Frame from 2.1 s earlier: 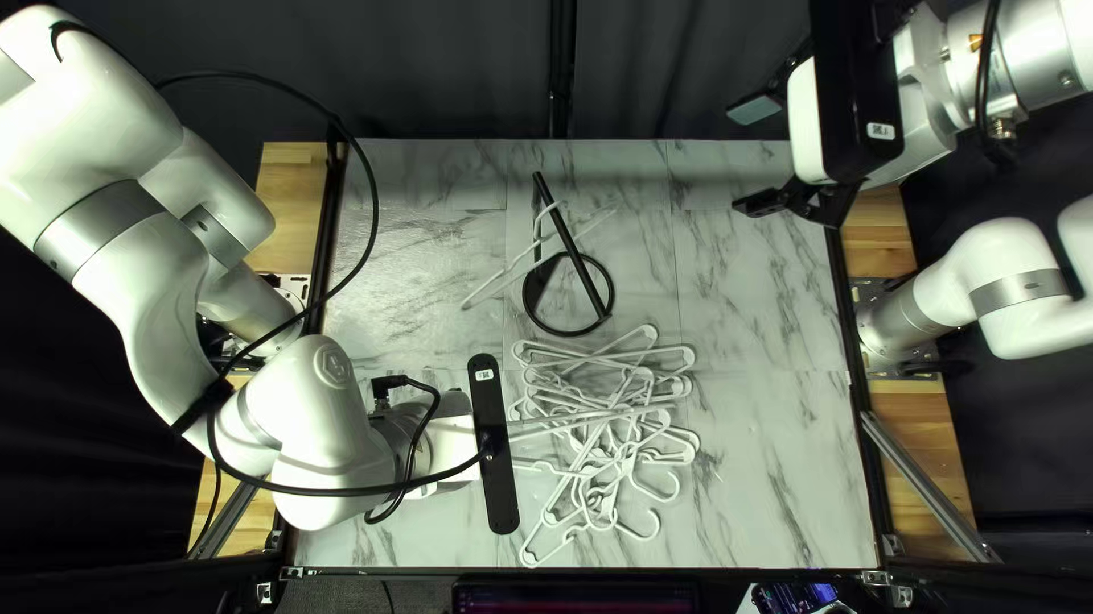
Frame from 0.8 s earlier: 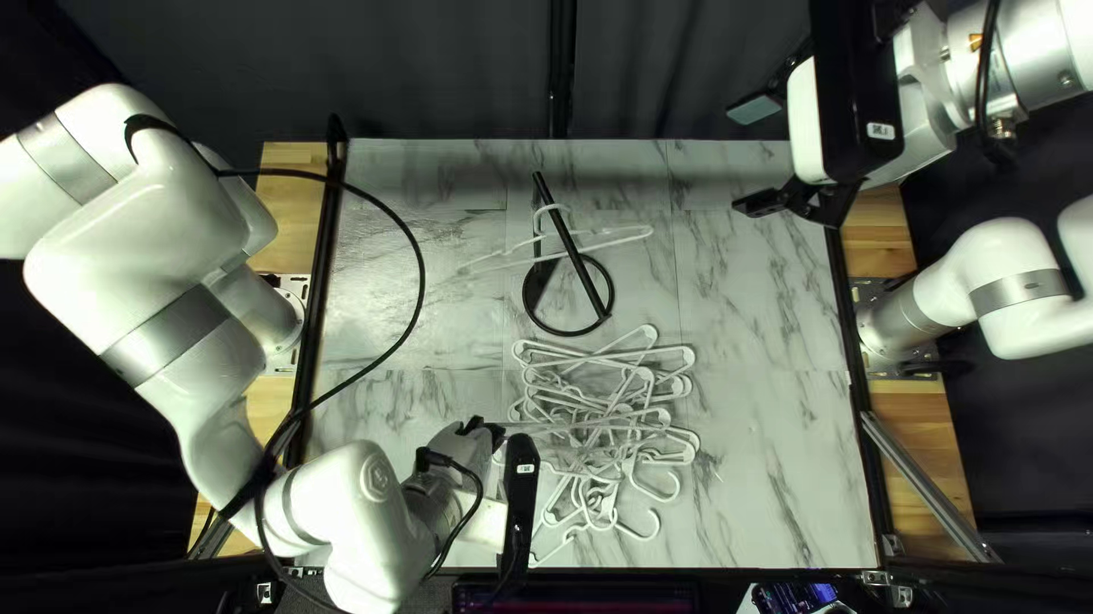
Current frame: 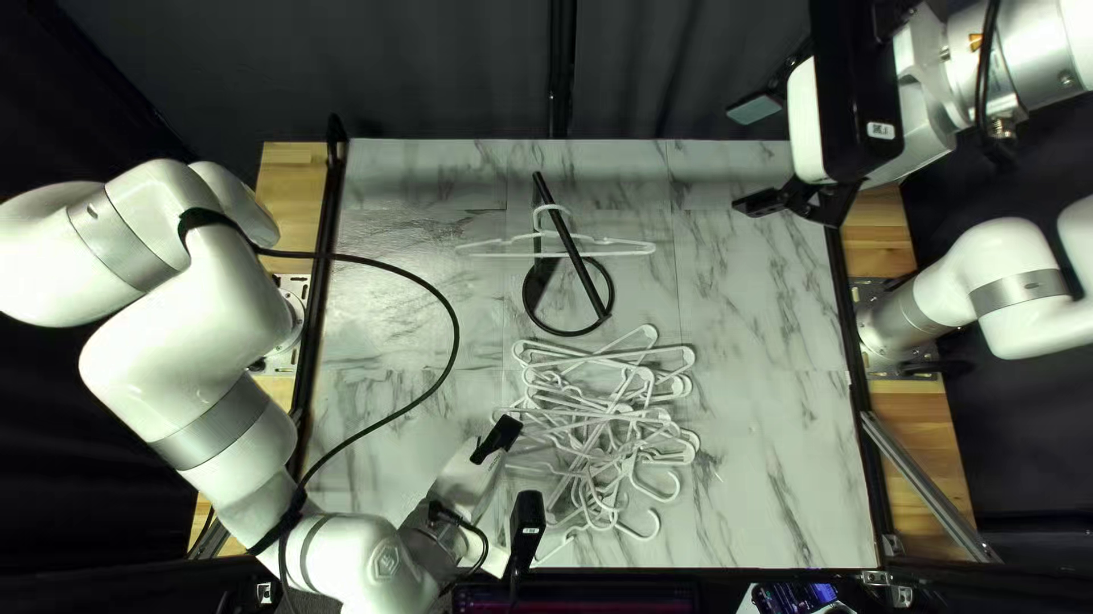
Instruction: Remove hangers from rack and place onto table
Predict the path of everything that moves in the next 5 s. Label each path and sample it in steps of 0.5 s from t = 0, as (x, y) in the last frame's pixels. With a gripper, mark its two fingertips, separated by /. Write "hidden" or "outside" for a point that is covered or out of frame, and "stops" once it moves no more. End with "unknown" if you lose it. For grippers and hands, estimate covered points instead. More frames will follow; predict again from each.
robot's left gripper: (507, 426)/(507, 426) (513, 416)/(513, 416) (516, 408)/(516, 408) (518, 399)/(515, 426) (520, 403)/(515, 437) (495, 407)/(491, 456) (437, 244)/(429, 331) (431, 220)/(421, 309) (396, 65)/(384, 160) (393, 34)/(382, 124) (395, 7)/(404, 108)

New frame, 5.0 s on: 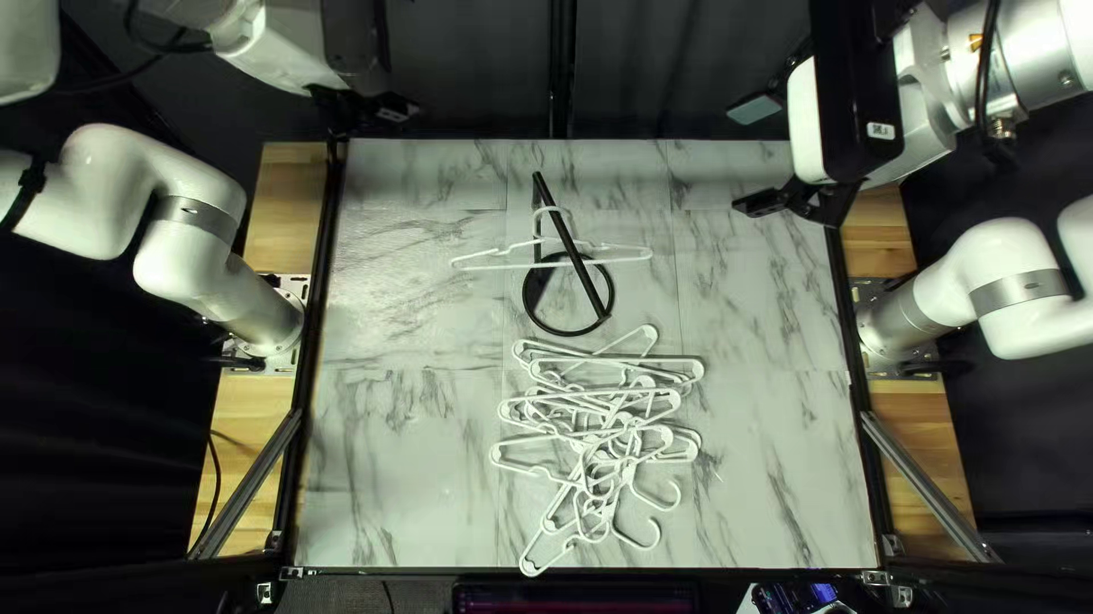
white plastic hanger: (550, 252) (553, 254) (553, 255) (553, 255) (553, 256) (552, 256) (551, 256) (550, 256) (551, 251) (553, 246) (550, 276)
robot's right gripper: (748, 209)/(743, 118) (748, 209)/(743, 118) (748, 209)/(743, 118) (748, 209)/(743, 118) (749, 230)/(740, 144) (720, 268)/(702, 195) (675, 239)/(662, 173) (639, 240)/(625, 180) (618, 220)/(617, 218) (612, 218)/(612, 218) (621, 249)/(621, 249)

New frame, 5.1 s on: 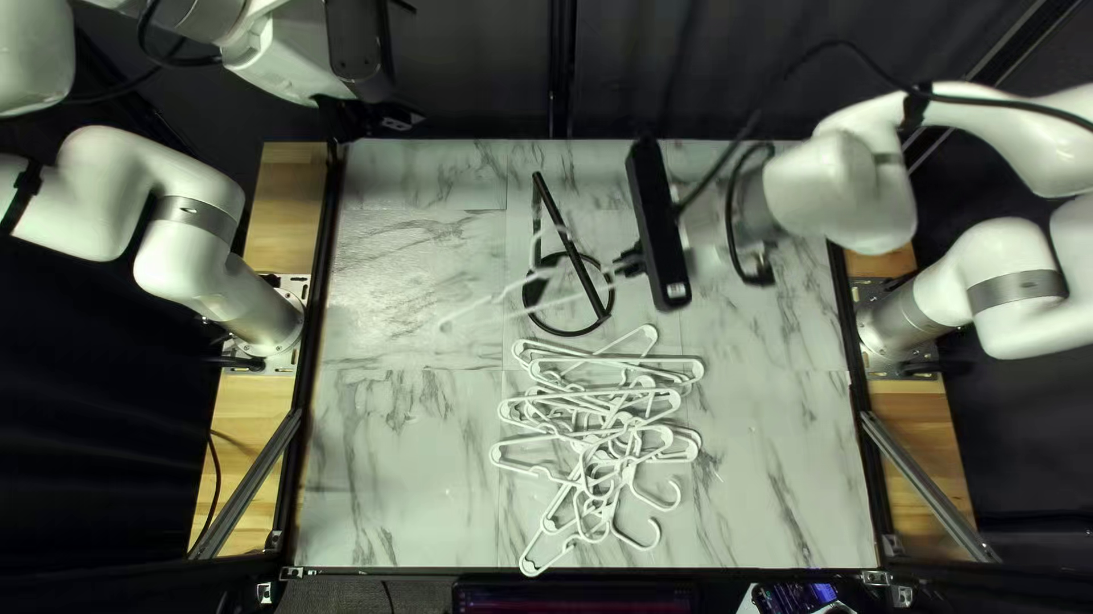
white plastic hanger: (548, 290) (579, 350) (593, 377) (598, 371) (599, 366) (598, 374) (593, 395) (593, 397) (593, 399) (591, 404) (595, 408)
robot's right gripper: (623, 264)/(623, 264) (660, 328)/(660, 328) (676, 358)/(676, 358) (676, 365)/(676, 365) (673, 374)/(673, 374) (675, 372)/(675, 372) (665, 407)/(666, 406) (665, 412)/(665, 410) (664, 402)/(664, 401) (664, 403)/(664, 401) (659, 422)/(668, 392)

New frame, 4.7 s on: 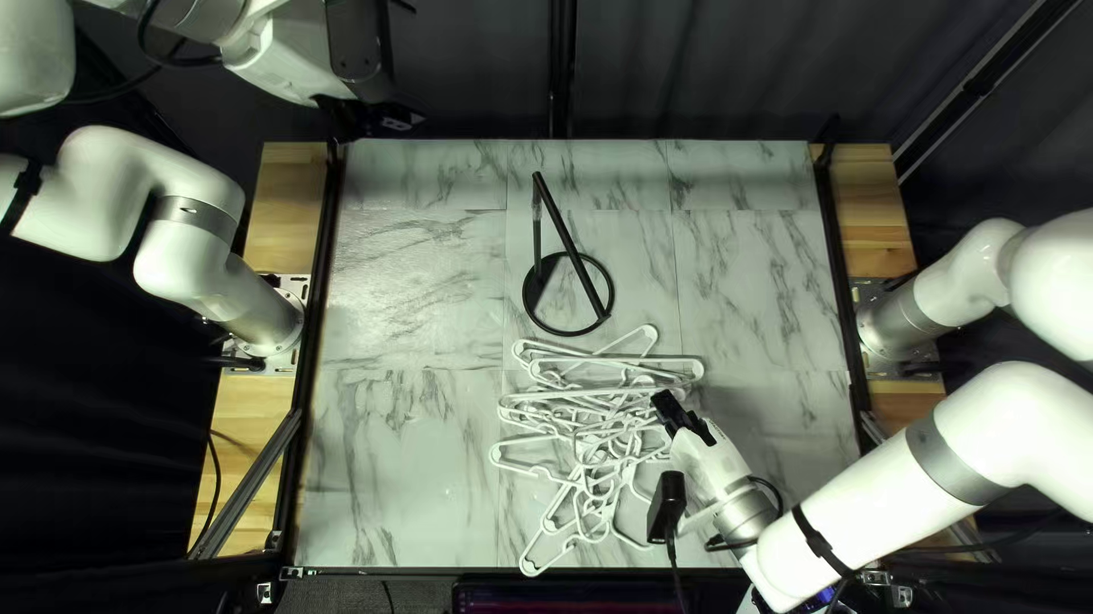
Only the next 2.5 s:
robot's right gripper: (661, 417)/(667, 395) (662, 427)/(670, 393) (679, 426)/(683, 377) (701, 433)/(704, 375) (729, 397)/(731, 332) (775, 336)/(768, 258)

